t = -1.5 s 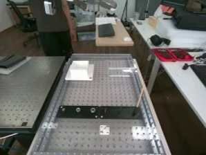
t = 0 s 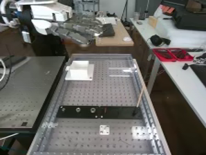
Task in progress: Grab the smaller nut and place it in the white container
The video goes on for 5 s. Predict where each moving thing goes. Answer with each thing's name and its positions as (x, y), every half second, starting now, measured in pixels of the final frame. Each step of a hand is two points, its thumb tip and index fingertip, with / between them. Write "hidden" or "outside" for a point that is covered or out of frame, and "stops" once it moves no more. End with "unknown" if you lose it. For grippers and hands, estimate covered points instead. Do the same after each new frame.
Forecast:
five-fingered robot hand: (77, 29)/(96, 23) (66, 51)/(83, 44) (57, 72)/(72, 64) (52, 87)/(68, 79) (52, 96)/(65, 88) (54, 102)/(65, 95) (56, 106)/(66, 99) (58, 109)/(67, 102) (60, 110)/(68, 104) (60, 111)/(68, 105) (61, 111)/(68, 106)
human hand in black glove on the left: outside outside (39, 9)/(43, 12) (40, 14)/(44, 18) (41, 18)/(45, 22) (41, 21)/(45, 25) (41, 24)/(45, 28) (41, 26)/(45, 29) (42, 27)/(45, 30) stops
bare human hand on the right: outside outside (57, 39)/(60, 42) (57, 39)/(59, 42) (55, 40)/(58, 43) (54, 42)/(58, 44) stops

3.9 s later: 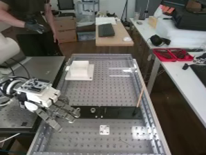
five-fingered robot hand: (60, 110)/(68, 104) (60, 111)/(68, 105) (61, 111)/(68, 106) (61, 112)/(67, 107) (62, 112)/(67, 108) (62, 112)/(67, 108) (62, 112)/(67, 108) (62, 112)/(66, 109) (62, 111)/(67, 108) (65, 105)/(69, 102) (72, 87)/(77, 85)
human hand in black glove on the left: (42, 27)/(45, 30) (42, 27)/(46, 31) (42, 28)/(46, 31) (43, 28)/(46, 31) (43, 28)/(46, 31) (43, 28)/(46, 31) (43, 28)/(46, 31) (43, 28)/(46, 31) (43, 28)/(46, 30) (45, 24)/(48, 27) (51, 18)/(55, 18)

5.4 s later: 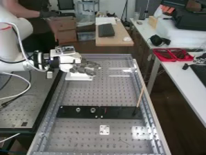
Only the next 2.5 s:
five-fingered robot hand: (80, 70)/(85, 68) (80, 65)/(85, 63) (81, 65)/(88, 62) (87, 58)/(97, 54) (96, 45)/(110, 39) (103, 38)/(119, 32)
bare human hand on the right: (56, 41)/(58, 44) (58, 41)/(61, 44) (60, 41)/(63, 44) (81, 35)/(85, 34) outside outside

